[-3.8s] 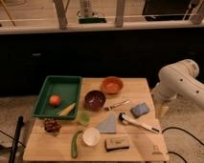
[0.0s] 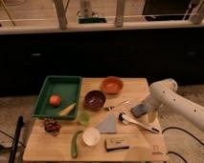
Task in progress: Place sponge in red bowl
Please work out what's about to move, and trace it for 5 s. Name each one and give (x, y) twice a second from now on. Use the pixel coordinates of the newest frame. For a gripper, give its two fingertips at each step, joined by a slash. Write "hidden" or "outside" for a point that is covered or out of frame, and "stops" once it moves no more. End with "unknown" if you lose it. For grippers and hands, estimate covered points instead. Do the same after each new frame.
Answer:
blue sponge: (140, 110) (140, 110) (140, 110) (139, 108) (137, 105) (135, 103) (133, 100) (131, 97) (129, 94) (127, 91) (125, 88)
robot's right gripper: (151, 123)/(143, 104) (151, 122)/(142, 103) (150, 119)/(139, 101) (147, 118)/(136, 103) (142, 113)/(138, 108) (141, 104)/(140, 103) (143, 97)/(142, 96) (139, 94)/(139, 93) (136, 92)/(135, 91) (132, 88)/(132, 87) (129, 86)/(128, 85)

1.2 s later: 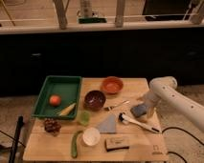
blue sponge: (140, 110) (138, 107) (136, 104) (134, 101) (132, 99) (130, 96) (128, 93) (127, 90) (125, 87) (123, 84) (121, 81)
robot's right gripper: (149, 118)/(138, 102) (145, 116)/(137, 106) (141, 109)/(139, 107) (142, 100)/(141, 99) (141, 96)/(140, 96) (138, 93)/(137, 92) (135, 90)/(134, 89) (131, 88)/(131, 87) (128, 85)/(127, 84) (125, 83)/(125, 82) (122, 81)/(122, 80)

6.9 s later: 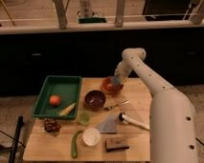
blue sponge: (117, 80) (117, 81) (117, 81) (116, 81) (114, 80) (111, 78) (112, 83) stops
robot's right gripper: (118, 80)/(118, 79) (118, 80)/(118, 79) (118, 81)/(118, 80) (117, 81)/(116, 80) (117, 83)/(111, 76) (119, 85)/(108, 72) (119, 85)/(108, 71) (120, 85)/(108, 71) (121, 85)/(109, 71) stops

